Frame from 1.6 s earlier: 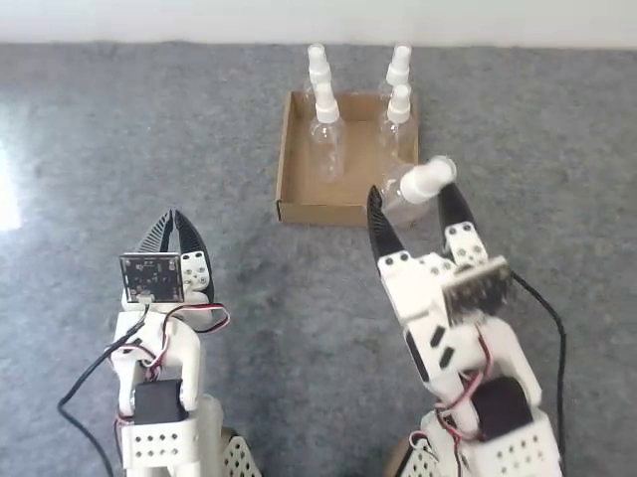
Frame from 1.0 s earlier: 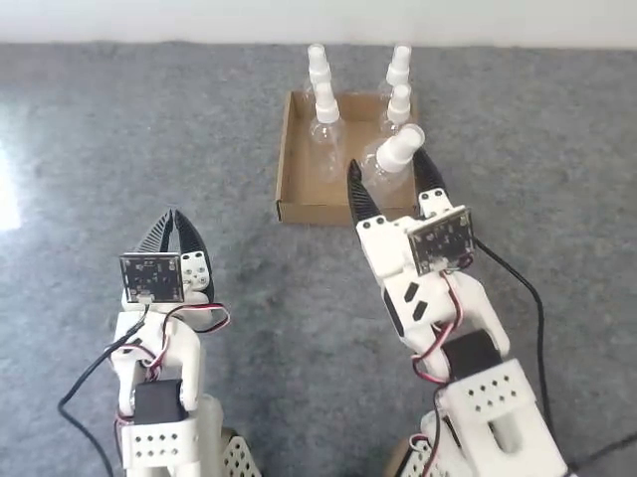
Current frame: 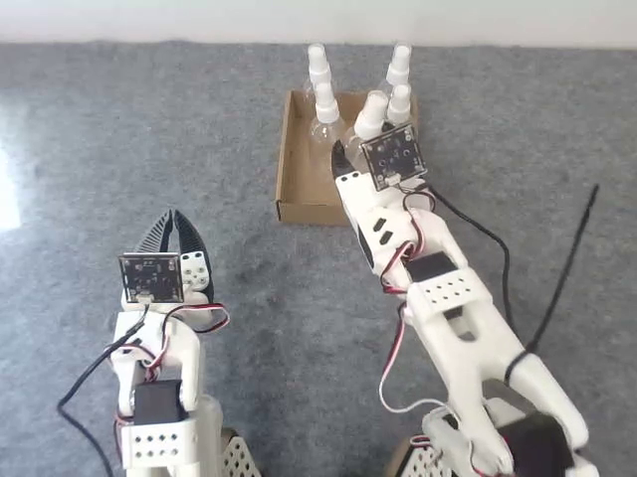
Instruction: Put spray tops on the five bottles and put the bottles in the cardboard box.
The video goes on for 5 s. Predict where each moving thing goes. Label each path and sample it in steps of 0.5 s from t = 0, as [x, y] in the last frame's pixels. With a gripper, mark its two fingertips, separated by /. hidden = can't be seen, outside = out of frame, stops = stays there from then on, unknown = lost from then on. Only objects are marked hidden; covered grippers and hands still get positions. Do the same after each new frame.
clear spray bottle with white top: [364, 141] [367, 150] [370, 159] [373, 164] [376, 166] stops
right gripper: [337, 140]/[388, 124] [342, 149]/[392, 134] [346, 158]/[396, 143] [349, 163]/[400, 149] [351, 164]/[404, 149] [352, 164]/[407, 149] [352, 163]/[410, 149] [355, 172]/[417, 157] [357, 180]/[423, 163] [360, 182]/[430, 166] [364, 192]/[436, 174]

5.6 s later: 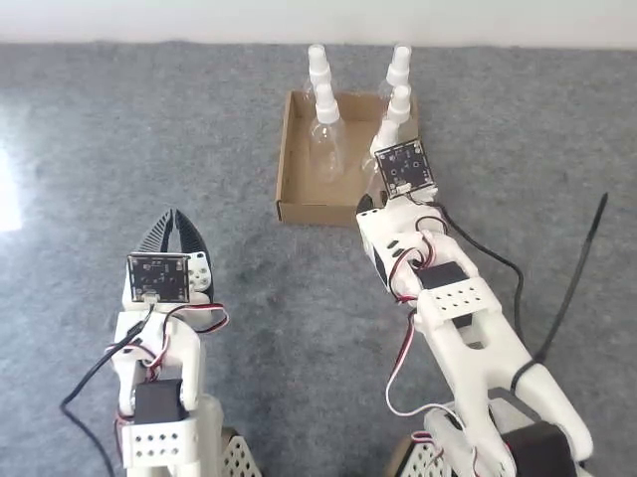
left gripper: [171, 209]/[176, 209] [171, 209]/[176, 209] [171, 209]/[176, 209] [171, 209]/[176, 209] [171, 208]/[176, 208] [171, 208]/[176, 208] [170, 208]/[176, 208] [172, 209]/[177, 209] [178, 210]/[183, 210] [197, 215]/[203, 215] [216, 264]/[222, 264]
right gripper: [366, 194]/[384, 190] [368, 199]/[381, 196] [376, 191]/[389, 188] [388, 187]/[399, 184] [401, 187]/[413, 184] [413, 197]/[426, 193] [429, 211]/[441, 208] [421, 243]/[432, 242] [415, 263]/[427, 262] [415, 311]/[427, 309] [429, 326]/[441, 325]

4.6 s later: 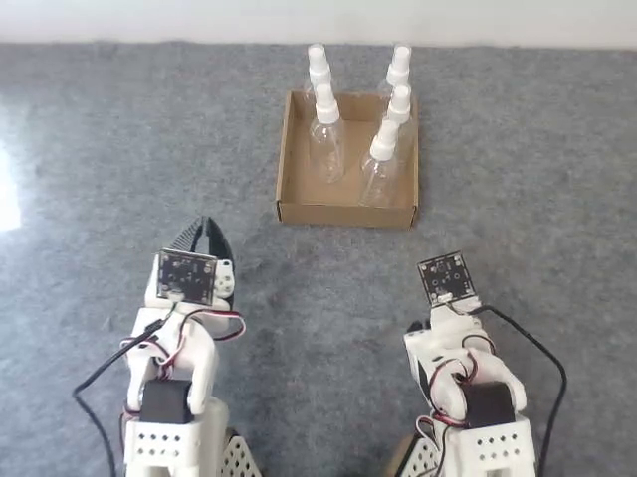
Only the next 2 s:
left gripper: [202, 217]/[208, 217] [219, 276]/[225, 276] [220, 285]/[226, 285] [222, 293]/[228, 293] [223, 302]/[229, 302]
right gripper: [415, 322]/[427, 320] [432, 327]/[444, 326] stops

